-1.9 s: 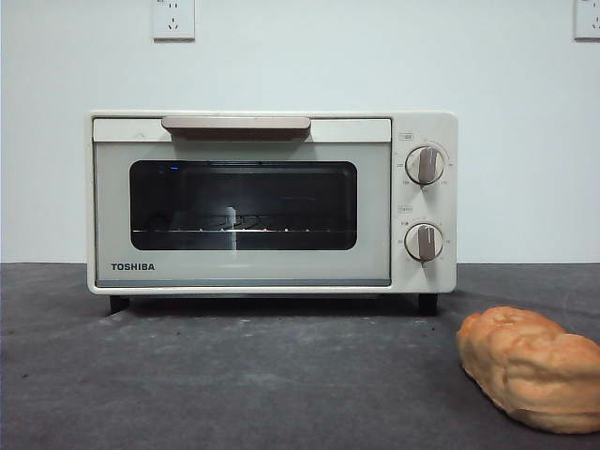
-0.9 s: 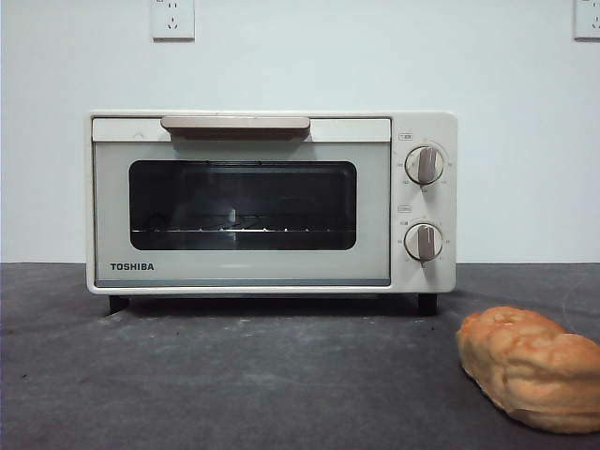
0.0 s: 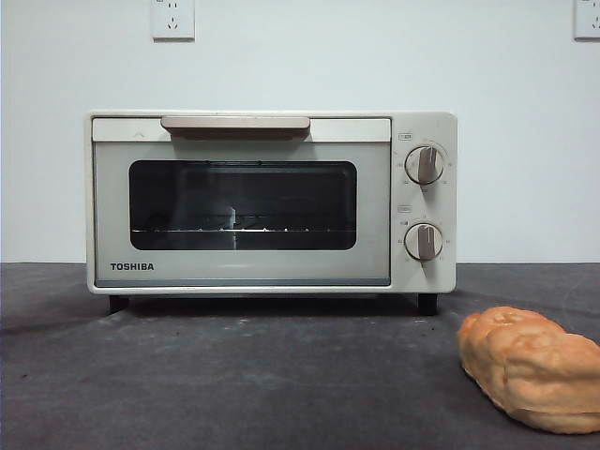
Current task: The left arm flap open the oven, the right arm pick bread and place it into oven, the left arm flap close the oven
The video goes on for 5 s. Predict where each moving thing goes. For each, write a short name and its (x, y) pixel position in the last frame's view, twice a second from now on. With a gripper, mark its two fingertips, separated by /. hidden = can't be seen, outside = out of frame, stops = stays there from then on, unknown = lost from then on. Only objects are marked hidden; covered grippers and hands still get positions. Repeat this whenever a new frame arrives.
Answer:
golden bread loaf: (534, 369) (534, 369) (534, 369) (534, 369) (536, 371) (529, 331) (523, 185) (534, 68) (538, 45) stops
oven door with glass window: (242, 202) (242, 202) (242, 202) (242, 202) (242, 202) (242, 202) (242, 202) (242, 202) (241, 201) (239, 201) (229, 220)
left gripper: outside outside outside outside outside outside (146, 25)/(151, 17) (197, 77)/(202, 70) (235, 112)/(242, 105) (250, 121)/(258, 116) (228, 178)/(238, 173)
right gripper: outside outside (576, 46)/(598, 61) (512, 194)/(574, 207) (471, 331)/(554, 327) (474, 325)/(543, 305) (473, 178)/(540, 162) (487, 61)/(559, 45) (493, 40)/(566, 23) stops

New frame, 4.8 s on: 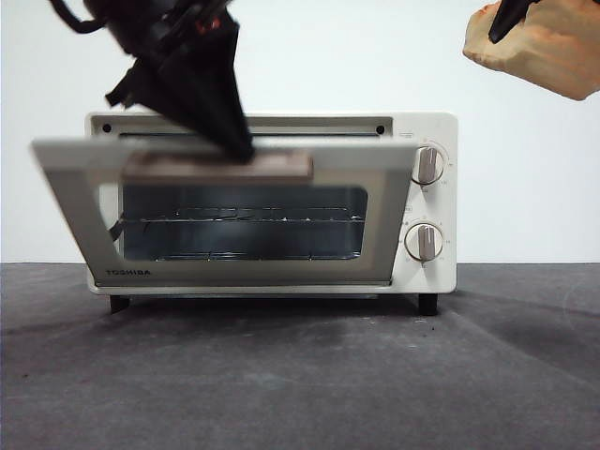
golden bread loaf: (538, 46) (538, 46) (536, 47) (442, 92) (291, 175) (272, 209) (274, 215) stops
oven door with glass window: (232, 212) (226, 234) (227, 308) stops
left gripper: (242, 160)/(251, 155) (205, 208)/(216, 202) (195, 201)/(207, 195) (131, 71)/(142, 65) outside outside outside outside outside outside outside
right gripper: (493, 41)/(566, 23) (493, 40)/(566, 23) (490, 41)/(564, 26) (401, 78)/(471, 90) (271, 145)/(320, 176) (257, 189)/(299, 211) (251, 197)/(310, 221) (239, 153)/(318, 184) (233, 57)/(319, 102) outside (502, 0)/(546, 4)

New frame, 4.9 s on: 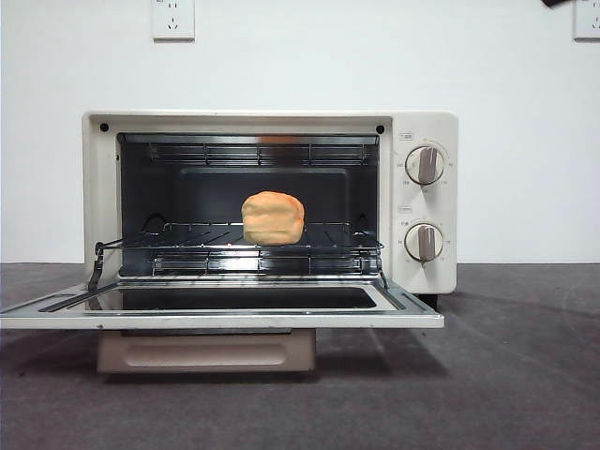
golden bread loaf: (273, 218) (273, 218) (273, 218) (273, 218) (273, 218) (273, 218) (277, 211) (278, 199) (277, 197) (278, 209) (278, 209)
oven door with glass window: (227, 307) (227, 307) (227, 307) (227, 307) (227, 307) (227, 307) (228, 285) (230, 237) (234, 206) (243, 202) (243, 202)
left gripper: outside (46, 27)/(55, 19) (21, 177)/(29, 169) (19, 256)/(27, 248) (26, 317)/(34, 308) (37, 346)/(46, 337) (51, 324)/(58, 315) (73, 285)/(79, 276) (90, 241)/(95, 233) (97, 206)/(101, 197) (45, 126)/(51, 118)

